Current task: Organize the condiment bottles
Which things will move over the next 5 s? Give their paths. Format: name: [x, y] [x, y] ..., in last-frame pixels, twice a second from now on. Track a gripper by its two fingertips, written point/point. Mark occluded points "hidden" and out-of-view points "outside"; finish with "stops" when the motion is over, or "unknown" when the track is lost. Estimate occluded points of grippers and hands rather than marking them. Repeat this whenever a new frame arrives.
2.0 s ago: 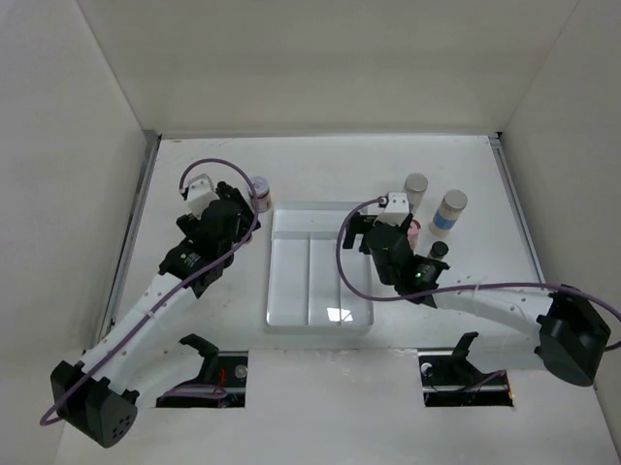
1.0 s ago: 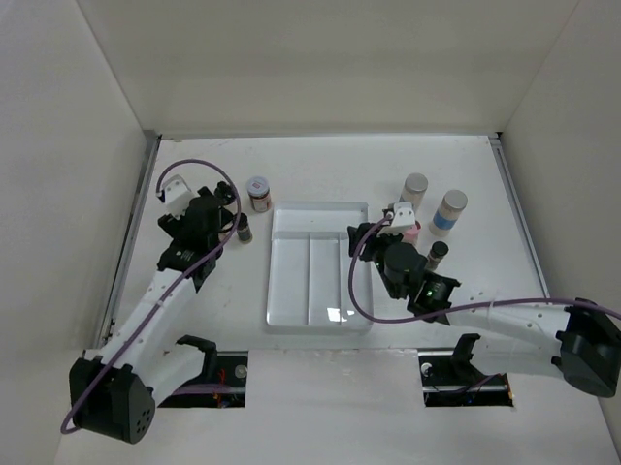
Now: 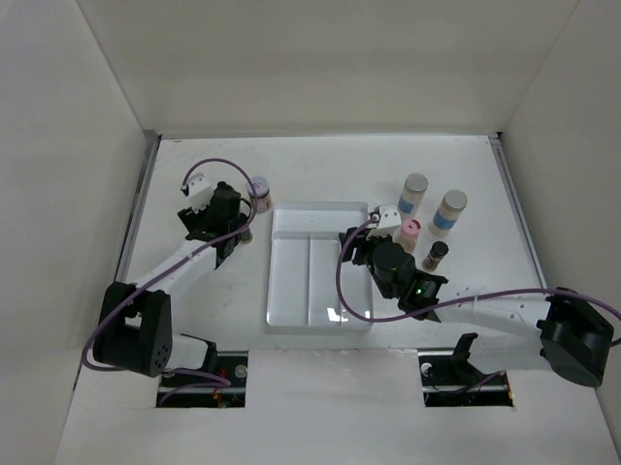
robot's left gripper: [198, 226]/[218, 214] [194, 227]/[212, 216] [184, 225]/[204, 211] [260, 187]/[283, 180] [293, 197]/[314, 194] [309, 205]/[329, 204] [301, 200]/[332, 197] [229, 191]/[255, 180] [209, 203]/[233, 191] [213, 201]/[238, 189] [211, 198]/[228, 189]
robot's right gripper: [340, 233]/[363, 229] [340, 233]/[362, 229] [340, 233]/[362, 229] [358, 222]/[380, 222] [362, 221]/[384, 221] [388, 214]/[408, 219] [388, 214]/[409, 219] [386, 216]/[406, 221] [383, 217]/[404, 222] [376, 222]/[398, 226] [376, 221]/[398, 224]

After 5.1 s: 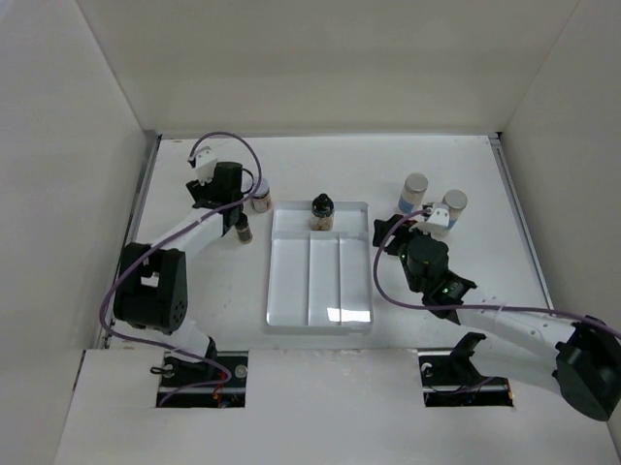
black-capped bottle of white powder: hidden [284, 197] hidden hidden hidden [287, 212] [287, 212] [287, 212] [287, 212] [287, 212] hidden
robot's left gripper: [207, 200]/[225, 191] [231, 175]/[253, 166] [285, 200]/[306, 198] [280, 206]/[300, 203] [269, 203]/[301, 197] [236, 179]/[266, 168] [243, 200]/[270, 193] [247, 195]/[265, 189] [242, 192]/[262, 186] [247, 146]/[269, 139] [341, 170]/[364, 171]
robot's right gripper: [376, 220]/[398, 224] [377, 218]/[399, 223] [378, 218]/[400, 222] [378, 218]/[400, 222] [378, 218]/[400, 222] [378, 218]/[399, 222] [378, 218]/[400, 222] [377, 219]/[399, 223] [377, 219]/[399, 224] [379, 218]/[399, 222] [403, 218]/[407, 219]

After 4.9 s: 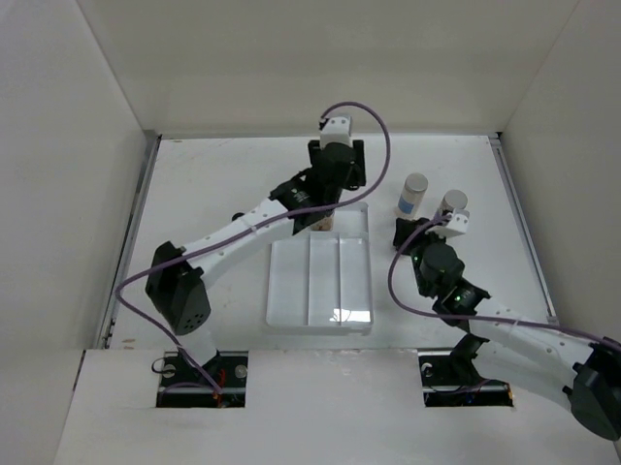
tall blue-labelled shaker: [411, 196] [411, 196] [411, 196] [411, 196] [411, 196] [411, 196] [411, 196] [412, 195] [413, 194] [369, 197] [329, 246]
robot's left gripper: [334, 163]/[358, 163] [343, 197]/[364, 200] [341, 207]/[361, 211] [341, 205]/[366, 208] [343, 187]/[375, 190] [256, 196]/[273, 193] [226, 234]/[249, 225] [224, 235]/[247, 225] stops
robot's right gripper: [399, 218]/[405, 219] [412, 216]/[417, 218] [412, 216]/[418, 219] [410, 215]/[422, 219] [415, 215]/[427, 220] [406, 204]/[419, 209] [411, 167]/[444, 177] [405, 183]/[434, 189] [410, 184]/[433, 188] [361, 194]/[386, 190] [315, 236]/[337, 228]

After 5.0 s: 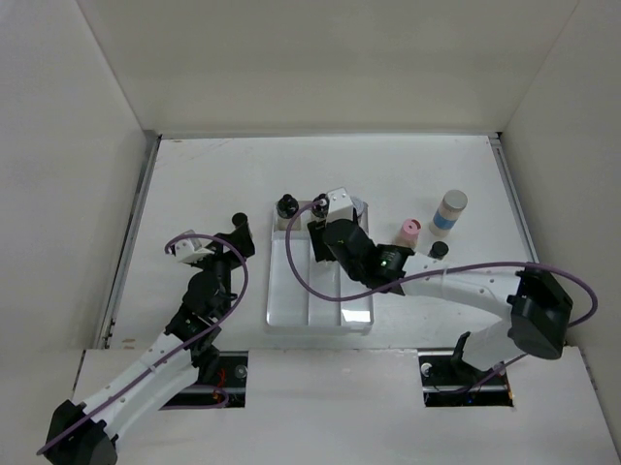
tall blue-labelled shaker: [329, 246] [328, 235] stops
tall blue-labelled shaker: [447, 213] [447, 213] [447, 213] [447, 213] [447, 213] [416, 230] [356, 263] hidden [330, 282] stops
robot's left gripper: [221, 236]/[243, 224] [221, 235]/[243, 224] [222, 235]/[244, 224] [222, 235]/[244, 224] [222, 236]/[245, 224] [223, 236]/[246, 225] [222, 237]/[245, 225] [221, 242]/[245, 229] [218, 239]/[245, 224] [224, 224]/[248, 212] [228, 219]/[249, 210]
robot's right gripper: [315, 236]/[337, 228] [321, 227]/[343, 221] [319, 221]/[351, 215] [446, 181]/[478, 197] [443, 198]/[471, 211] [440, 189]/[463, 198] [337, 257]/[359, 247] [316, 279]/[337, 267] [316, 276]/[347, 260] [377, 226]/[390, 224] [373, 233]/[397, 229]

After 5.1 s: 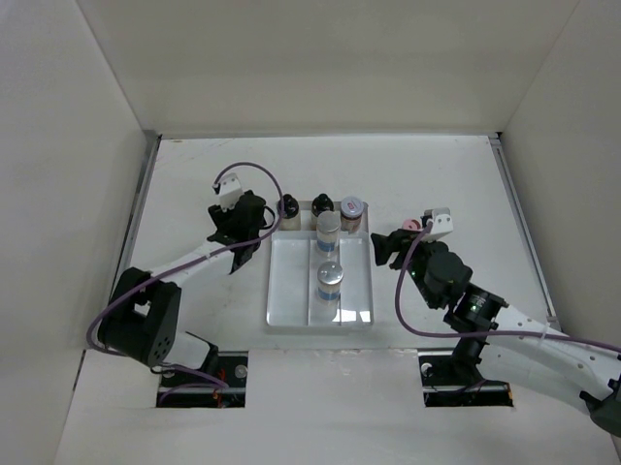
robot's left gripper: [229, 221]/[249, 213] [231, 221]/[245, 215] [267, 232]/[283, 230] [280, 237]/[294, 236] [280, 232]/[295, 231] [272, 231]/[303, 228] [245, 228]/[279, 219] [219, 239]/[250, 226] [221, 238]/[252, 225] stops
robot's right gripper: [372, 233]/[397, 229] [374, 231]/[399, 228] [379, 228]/[403, 226] [380, 227]/[404, 226] [380, 226]/[405, 225] [379, 226]/[407, 225] [393, 227]/[398, 226] [422, 216]/[452, 224] [436, 231]/[463, 243] [436, 245]/[453, 253] [425, 247]/[440, 253]

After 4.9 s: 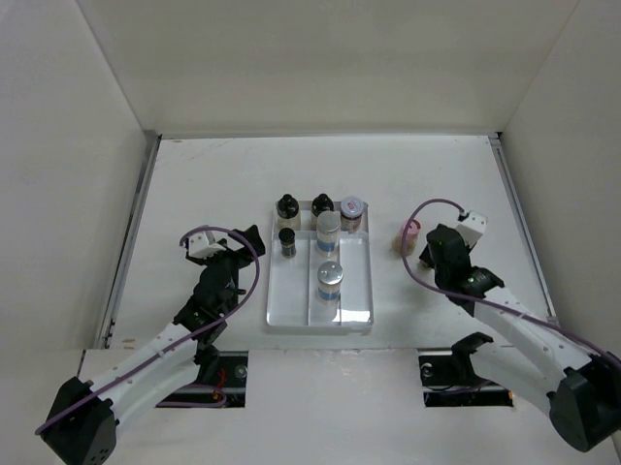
small dark spice bottle: [431, 256] [390, 259] hidden hidden hidden [354, 241] stops
pink-capped bottle: [407, 236] hidden hidden [407, 236] [407, 236] [407, 236] [402, 240] hidden [360, 281] stops
robot's right gripper: [430, 245]/[445, 252] [390, 255]/[407, 257] [352, 235]/[368, 235] [348, 234]/[364, 233] [348, 221]/[375, 222] [401, 211]/[433, 220] [403, 225]/[420, 229] [375, 257]/[393, 256] [353, 273]/[371, 269] [349, 268]/[377, 264] [399, 235]/[430, 243]

